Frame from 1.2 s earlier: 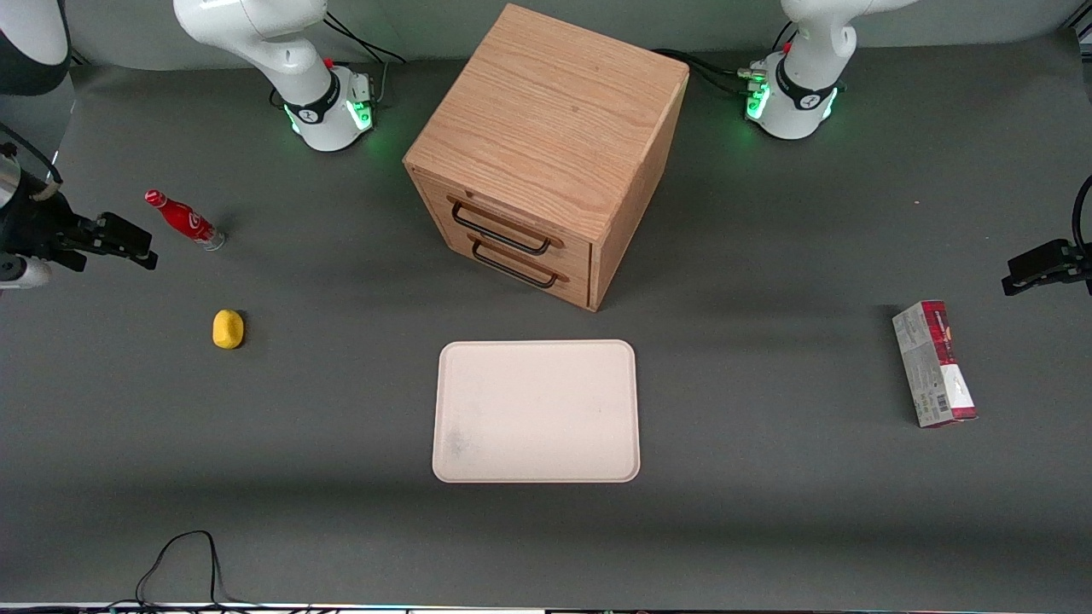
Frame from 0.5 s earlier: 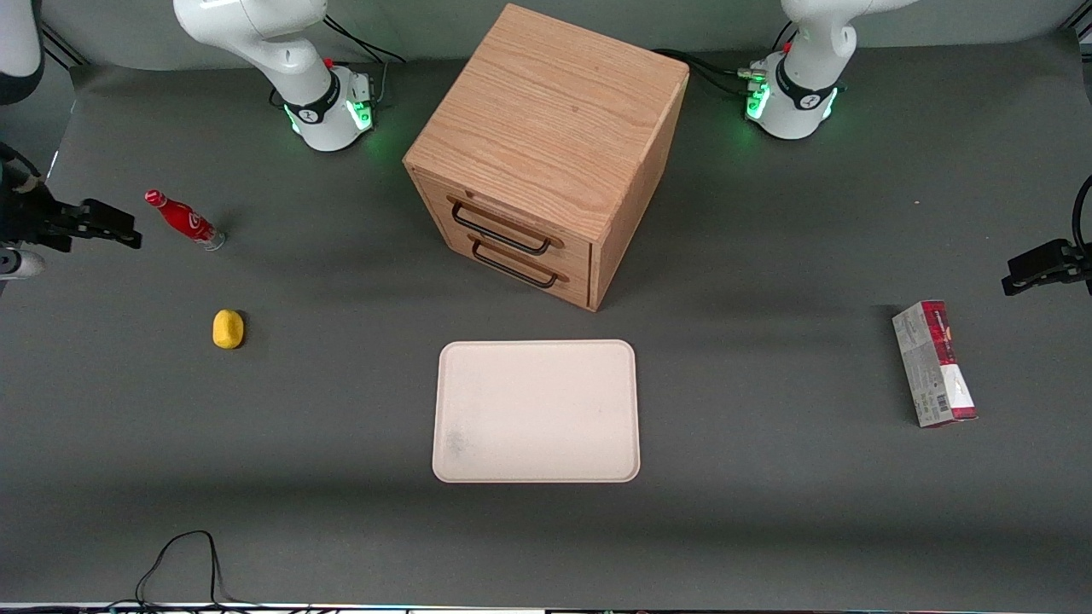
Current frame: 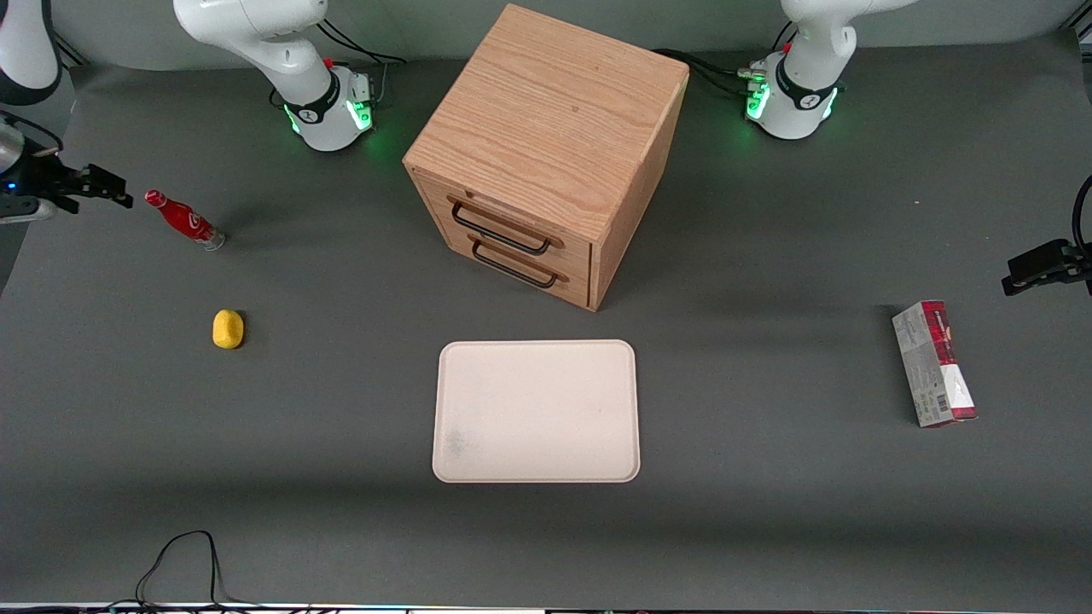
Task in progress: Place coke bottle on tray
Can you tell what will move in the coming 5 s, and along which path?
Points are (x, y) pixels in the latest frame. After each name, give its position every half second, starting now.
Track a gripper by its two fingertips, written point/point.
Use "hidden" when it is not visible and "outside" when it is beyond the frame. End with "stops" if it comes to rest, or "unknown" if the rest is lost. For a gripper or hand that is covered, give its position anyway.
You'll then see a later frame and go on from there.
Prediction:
red coke bottle: (188, 222) (188, 222) (188, 222) (188, 222) (185, 224) (182, 239) (268, 300) (381, 382) (434, 430) (454, 447) (457, 447)
gripper: (83, 210)/(132, 205) (135, 216)/(177, 208) (140, 211)/(180, 204) (160, 211)/(175, 209) (152, 210)/(168, 208) (138, 216)/(159, 211) (211, 285)/(235, 280) (362, 375)/(384, 372) (418, 433)/(437, 430) (418, 436)/(447, 432) (360, 438)/(417, 435)

